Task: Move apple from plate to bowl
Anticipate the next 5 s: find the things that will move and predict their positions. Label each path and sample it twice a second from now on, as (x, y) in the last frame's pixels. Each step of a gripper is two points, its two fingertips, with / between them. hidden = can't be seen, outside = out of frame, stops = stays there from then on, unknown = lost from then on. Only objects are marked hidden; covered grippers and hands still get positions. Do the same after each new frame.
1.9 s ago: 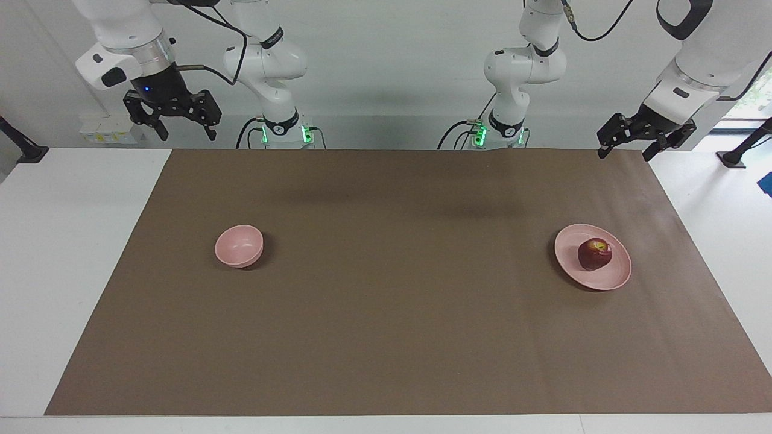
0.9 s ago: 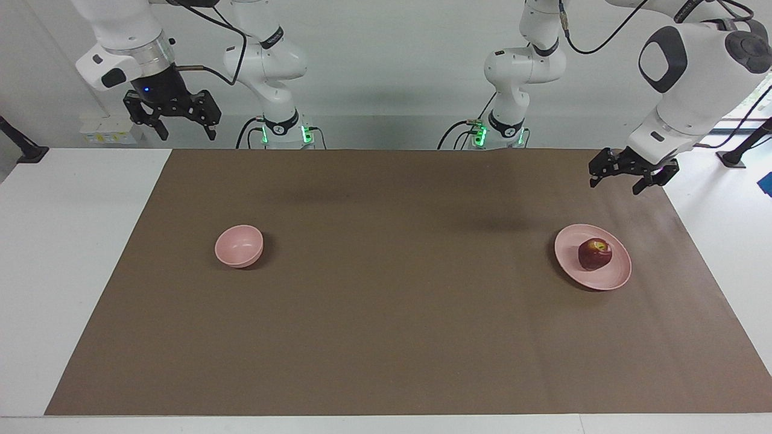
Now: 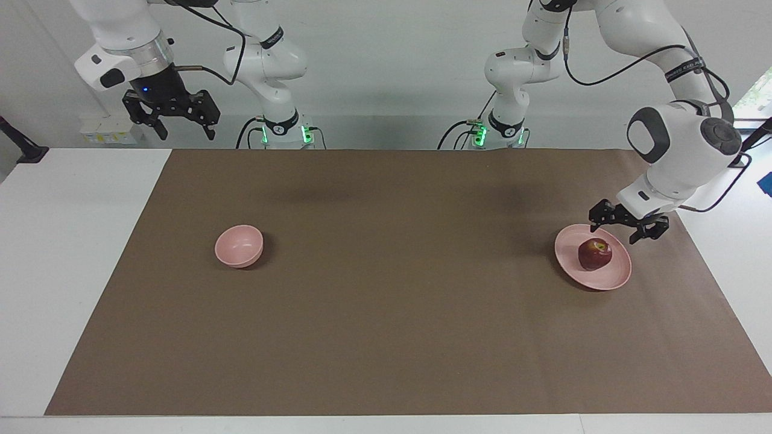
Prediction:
red apple: (595, 253) (596, 254) (602, 252) (563, 248) (485, 241) (433, 226) (422, 227) (413, 227) (411, 216) (405, 193) (398, 183)
robot's left gripper: (583, 248)/(618, 258) (577, 255)/(603, 263) (589, 251)/(616, 257) (536, 255)/(561, 255) (450, 240)/(474, 237) (411, 229)/(434, 226) (395, 234)/(416, 230) (401, 241)/(413, 232) (404, 231)/(406, 210) (395, 207)/(394, 183) (390, 198)/(389, 174)
robot's right gripper: (164, 136)/(208, 136) (164, 136)/(208, 137) (166, 136)/(209, 137) (187, 136)/(231, 135) (233, 155)/(270, 157) (282, 186)/(312, 188) (299, 203)/(324, 193) (327, 196)/(346, 184) (357, 199)/(374, 184) (365, 201)/(379, 186) (371, 195)/(381, 183)

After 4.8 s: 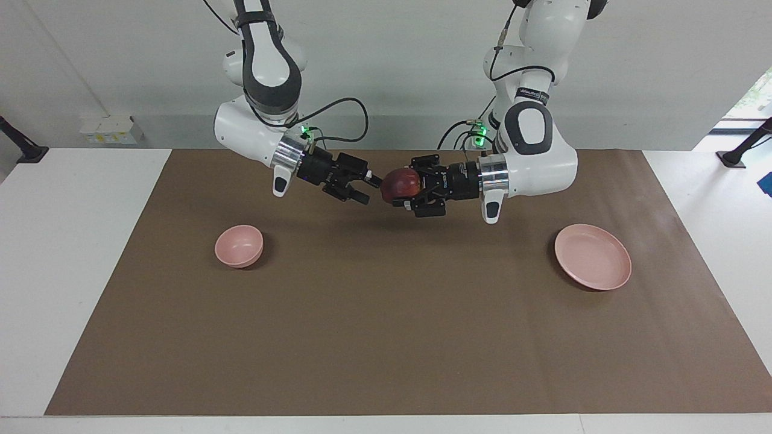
red apple: (401, 187) (394, 178) (386, 175) (386, 175) (386, 175) (386, 175) (385, 175) (362, 185) (288, 217) (241, 229) (233, 244)
robot's left gripper: (391, 200)/(390, 176) (383, 193)/(384, 170) (372, 192)/(372, 169) (372, 191)/(371, 168) (371, 191)/(371, 167) (371, 191)/(371, 166) (389, 198)/(387, 168) (422, 220)/(428, 196) (492, 245)/(501, 223) (564, 229)/(589, 213) (587, 179)/(625, 177)
robot's right gripper: (369, 199)/(381, 185) (372, 194)/(382, 181) (380, 196)/(393, 183) (381, 193)/(392, 182) (379, 190)/(392, 179) (381, 190)/(391, 182) (381, 190)/(391, 183) (349, 204)/(366, 197) (270, 228)/(294, 226) (214, 244)/(242, 245) (218, 254)/(245, 255)

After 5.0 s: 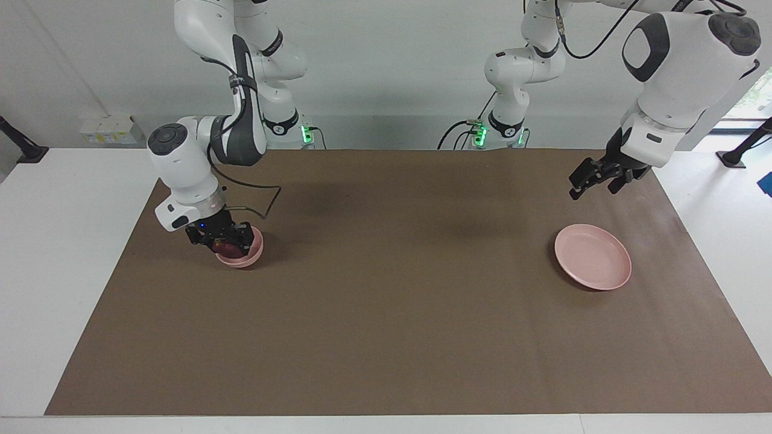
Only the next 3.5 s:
robot's left gripper: (585, 181)/(623, 178) (585, 175)/(625, 174) (588, 174)/(628, 173) (585, 157)/(626, 157) (593, 144)/(636, 146) (596, 143)/(639, 145) (597, 143)/(640, 145) (604, 143)/(647, 144)
robot's right gripper: (218, 254)/(245, 255) (221, 256)/(248, 257) (215, 249)/(249, 251) (183, 200)/(223, 203) (162, 130)/(207, 133) (163, 126)/(208, 128) stops

